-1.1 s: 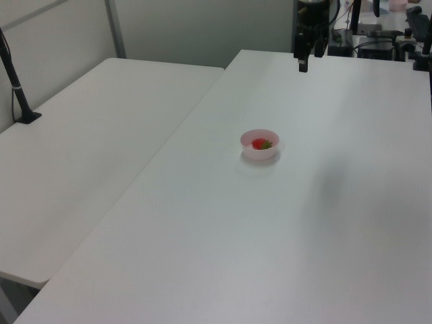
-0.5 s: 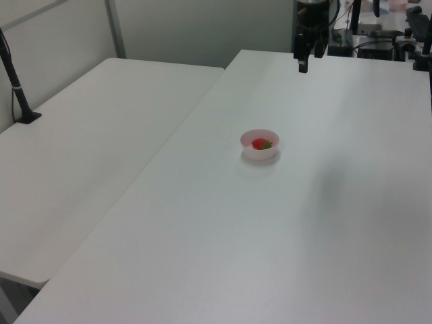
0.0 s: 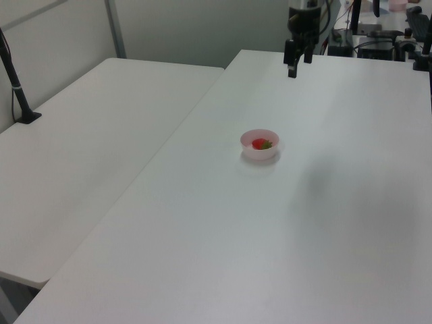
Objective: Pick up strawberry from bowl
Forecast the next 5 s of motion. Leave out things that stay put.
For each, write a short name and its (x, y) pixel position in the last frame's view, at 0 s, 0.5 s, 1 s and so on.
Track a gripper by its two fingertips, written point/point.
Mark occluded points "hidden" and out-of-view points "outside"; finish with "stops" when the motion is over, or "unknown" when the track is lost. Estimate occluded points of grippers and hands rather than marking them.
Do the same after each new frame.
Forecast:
red strawberry: (262, 144) (262, 144) (262, 144) (262, 144) (262, 144) (261, 144) (259, 139) (260, 120) (277, 107) (281, 114) (291, 114)
gripper: (306, 64)/(292, 77) (288, 92)/(272, 105) (276, 126)/(257, 134) (267, 138)/(252, 143) (267, 140)/(252, 146) (268, 146)/(254, 152) (264, 144)/(254, 149) (266, 120)/(257, 125) (286, 106)/(282, 112) (286, 110)/(283, 118) (285, 97)/(277, 111)

